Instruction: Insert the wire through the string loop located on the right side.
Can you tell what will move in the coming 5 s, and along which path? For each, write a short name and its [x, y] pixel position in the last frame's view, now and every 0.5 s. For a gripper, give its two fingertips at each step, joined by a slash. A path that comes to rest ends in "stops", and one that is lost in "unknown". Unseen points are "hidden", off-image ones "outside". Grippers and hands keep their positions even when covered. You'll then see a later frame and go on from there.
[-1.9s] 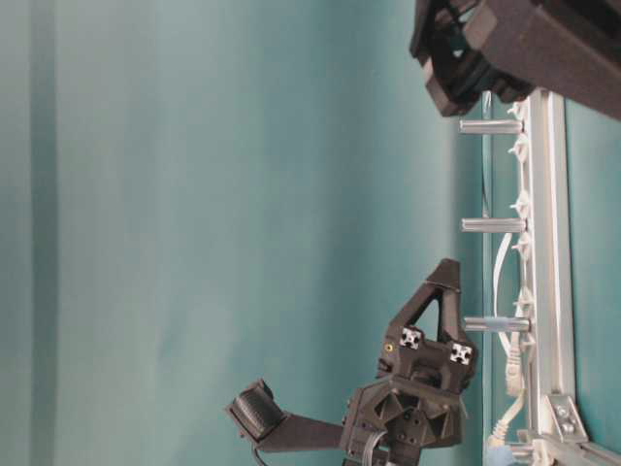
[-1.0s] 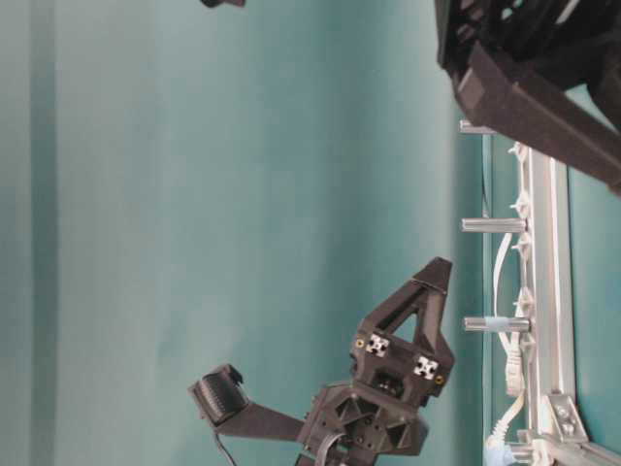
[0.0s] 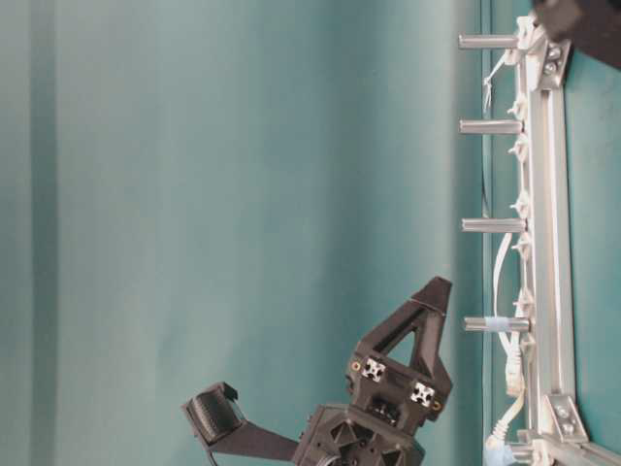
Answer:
left gripper: [445, 280]/[442, 278] [448, 279]/[445, 277] [453, 279]/[449, 277] [459, 279]/[455, 277] [465, 279]/[461, 277] [470, 280]/[466, 278] [470, 280]/[466, 278] [472, 281]/[468, 279] [472, 281]/[468, 279] [484, 287]/[480, 285] [492, 290]/[488, 288]

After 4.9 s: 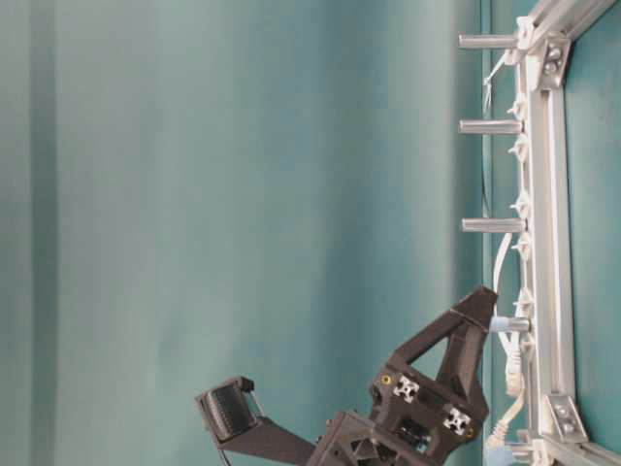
left gripper: [492, 290]/[488, 288] [490, 288]/[486, 286] [489, 287]/[485, 285] [481, 281]/[477, 278] [476, 277]/[472, 275] [474, 274]/[469, 272] [472, 270]/[467, 268] [470, 266]/[465, 264] [473, 265]/[467, 262] [472, 261]/[466, 259] [474, 258]/[469, 256]

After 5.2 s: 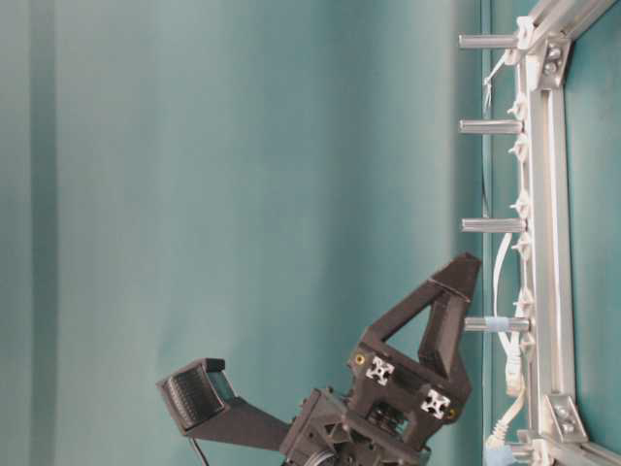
left gripper: [475, 257]/[470, 254] [536, 219]/[505, 219] [619, 174]/[619, 153] [619, 116]/[609, 109] outside outside outside outside outside outside outside

